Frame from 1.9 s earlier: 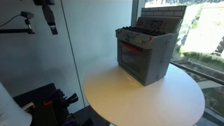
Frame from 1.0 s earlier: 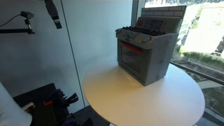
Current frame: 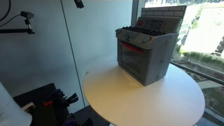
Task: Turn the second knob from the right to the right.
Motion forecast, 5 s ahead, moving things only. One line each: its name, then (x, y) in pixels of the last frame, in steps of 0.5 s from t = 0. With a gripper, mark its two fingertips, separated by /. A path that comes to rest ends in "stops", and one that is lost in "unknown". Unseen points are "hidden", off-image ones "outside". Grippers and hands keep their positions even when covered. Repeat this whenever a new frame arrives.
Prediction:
gripper: (82, 8)/(80, 8) (97, 8)/(94, 7) (112, 10)/(109, 8) (115, 11)/(113, 9) (117, 12)/(114, 10) (124, 22)/(122, 17) (129, 30)/(127, 24) (131, 32)/(129, 26) (132, 33)/(130, 27) stops

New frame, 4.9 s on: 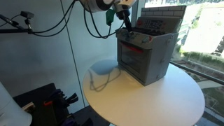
gripper: (132, 35)/(130, 28) (132, 35)/(130, 28) (133, 35)/(132, 31) (134, 36)/(133, 33) (134, 36)/(133, 33) (133, 36)/(134, 33) (133, 36)/(135, 33) (133, 37)/(135, 33) (133, 37)/(135, 33) (133, 36)/(136, 32) (132, 32)/(138, 21)

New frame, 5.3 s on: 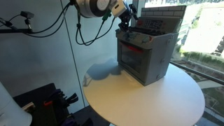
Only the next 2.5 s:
gripper: (131, 32)/(137, 21) (126, 34)/(132, 24) (122, 33)/(127, 23) (117, 33)/(121, 25) (108, 34)/(112, 29) (101, 37)/(104, 33)

